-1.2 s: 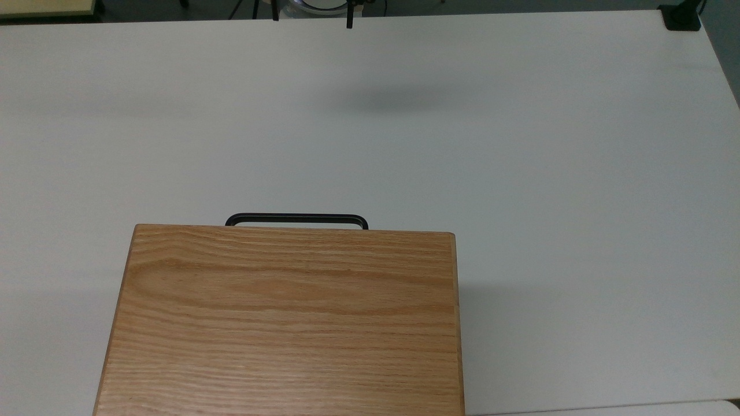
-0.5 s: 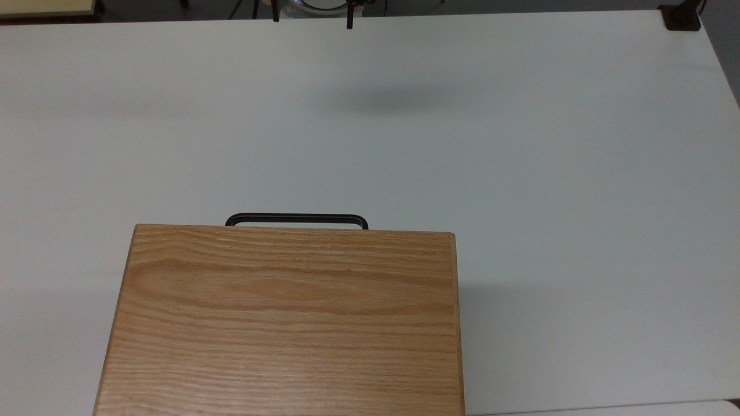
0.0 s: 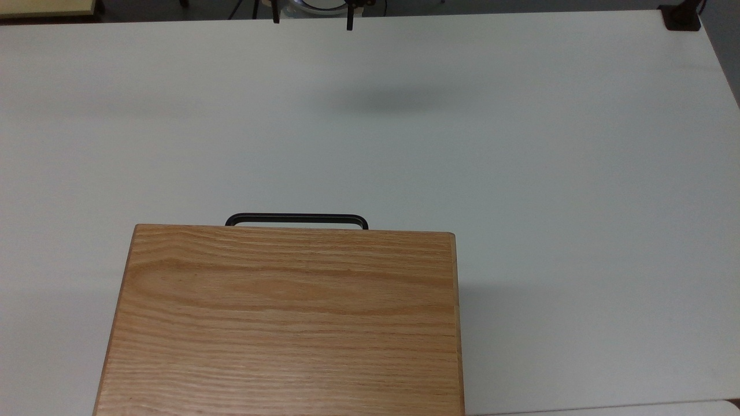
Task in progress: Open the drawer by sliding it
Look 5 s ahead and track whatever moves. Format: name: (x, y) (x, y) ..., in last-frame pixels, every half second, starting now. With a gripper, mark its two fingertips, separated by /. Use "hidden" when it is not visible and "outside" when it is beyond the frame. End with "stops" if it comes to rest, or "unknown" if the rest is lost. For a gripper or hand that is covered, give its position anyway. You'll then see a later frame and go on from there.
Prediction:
wooden drawer with black handle: (294, 335) (294, 335) (294, 335) (294, 335) (294, 335) (294, 334) (298, 300) (304, 237) (311, 187) (313, 169) (314, 156)
black robot gripper: (276, 22)/(349, 29) (293, 48)/(359, 58) (299, 81)/(342, 110) (272, 125)/(289, 166) (267, 177)/(275, 210) (272, 212)/(275, 229) (279, 191)/(281, 200) (288, 136)/(290, 144) (294, 91)/(297, 97) (297, 51)/(313, 68) (300, 15)/(331, 40)

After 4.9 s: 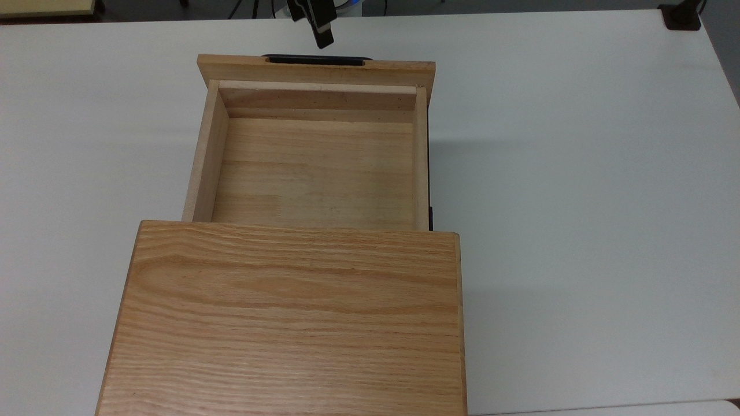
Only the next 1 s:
black robot gripper: (298, 18)/(326, 45) (306, 1)/(355, 15) (268, 6)/(338, 23)

